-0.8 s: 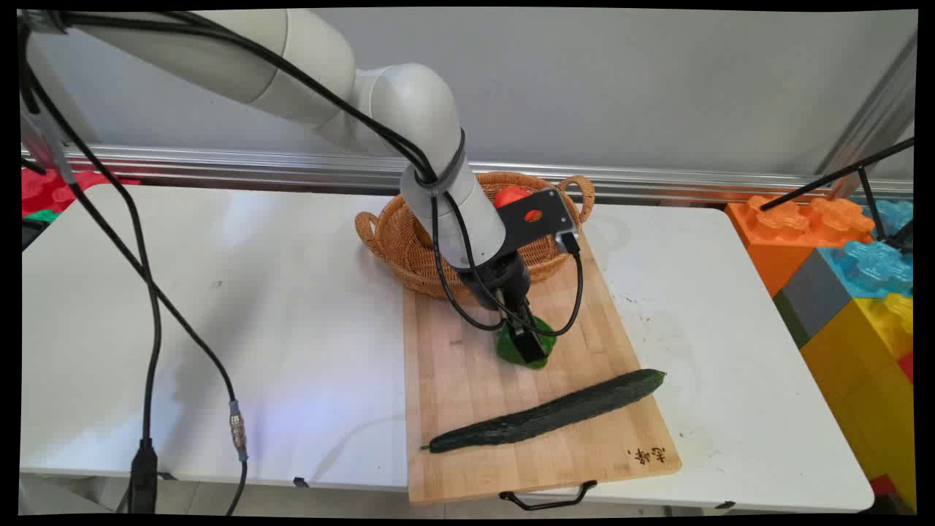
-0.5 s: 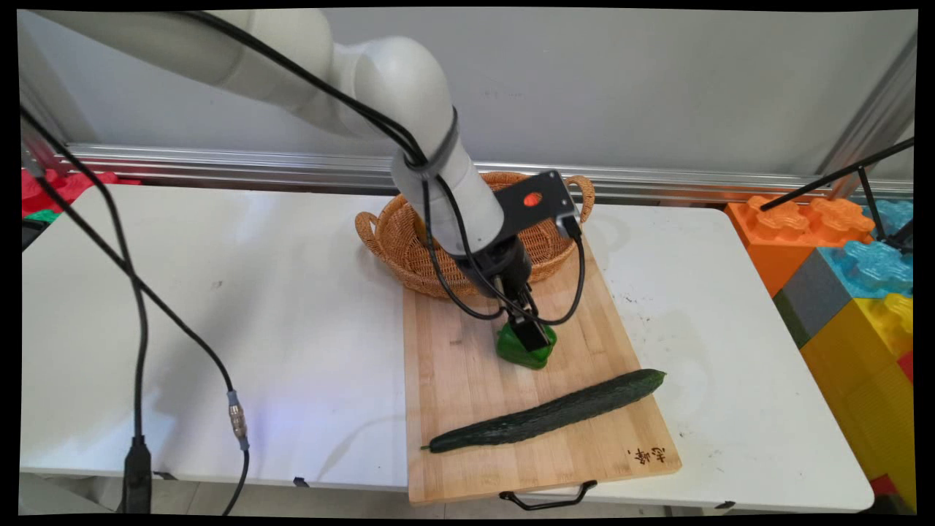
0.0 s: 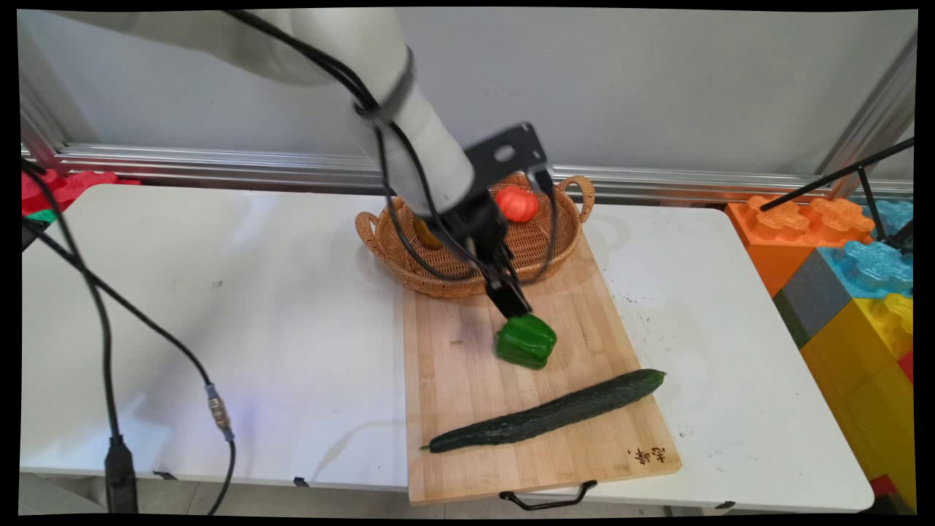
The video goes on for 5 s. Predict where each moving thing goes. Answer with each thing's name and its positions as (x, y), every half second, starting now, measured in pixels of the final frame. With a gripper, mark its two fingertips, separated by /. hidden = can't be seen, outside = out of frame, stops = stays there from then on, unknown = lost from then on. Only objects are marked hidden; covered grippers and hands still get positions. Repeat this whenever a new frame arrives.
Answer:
brown potato: (431, 225) (431, 225) (431, 225) (431, 225) (431, 225) (431, 225) (434, 226) (434, 226) (432, 228) (442, 219) (472, 205)
black robot gripper: (520, 314)/(508, 289) (452, 263)/(445, 244) (428, 246)/(426, 229) (408, 230)/(409, 216) (424, 233)/(421, 217) (443, 237)/(435, 219) (457, 232)/(437, 219) (460, 230)/(435, 219) (452, 224)/(431, 220) (465, 215)/(441, 212) (495, 202)/(470, 195)

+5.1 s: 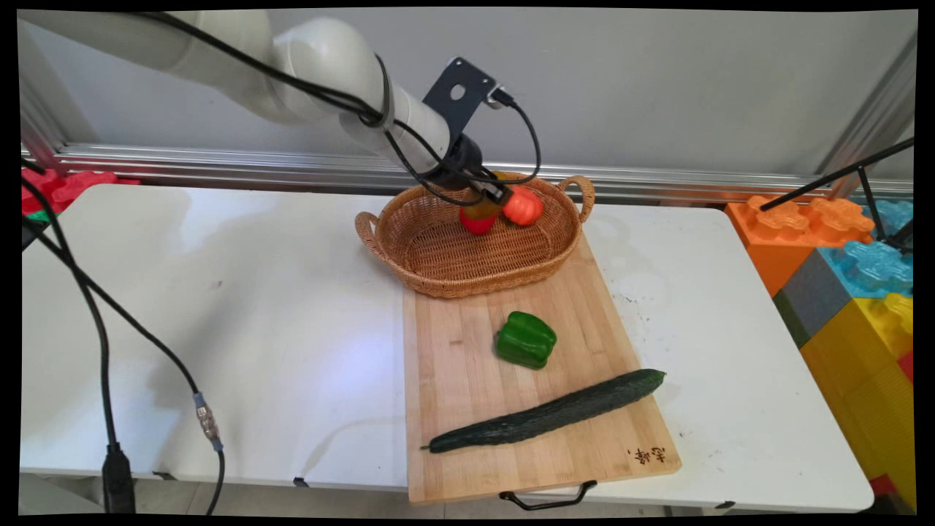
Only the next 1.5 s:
brown potato: (482, 200) (508, 255) (488, 318) (467, 355)
black robot gripper: (505, 199)/(481, 190) (527, 264)/(504, 245) (500, 330)/(486, 303) (470, 371)/(466, 340)

